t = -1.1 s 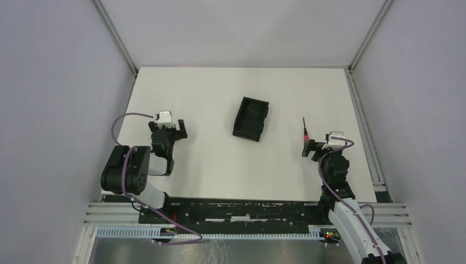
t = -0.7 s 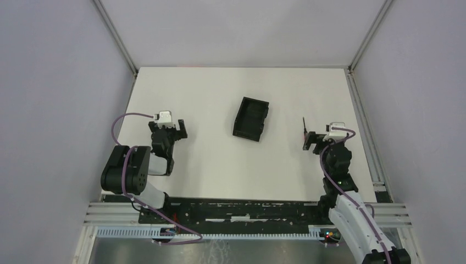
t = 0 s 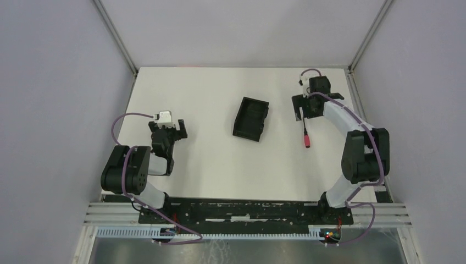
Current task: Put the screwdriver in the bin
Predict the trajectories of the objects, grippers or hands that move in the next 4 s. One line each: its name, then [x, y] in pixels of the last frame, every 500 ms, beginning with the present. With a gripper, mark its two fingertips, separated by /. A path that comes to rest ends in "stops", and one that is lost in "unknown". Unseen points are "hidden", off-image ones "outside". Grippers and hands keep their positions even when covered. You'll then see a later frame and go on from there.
red-handled screwdriver: [306, 133] [306, 124] [306, 104] [262, 105] [249, 111] [252, 120] stops
robot's right gripper: [298, 118]/[315, 114] [305, 134]/[305, 134] [306, 101]/[306, 101] [257, 105]/[257, 105] [249, 112]/[249, 112] [247, 114]/[252, 112] [243, 99]/[262, 93] [273, 109]/[294, 101] [290, 139]/[310, 133]

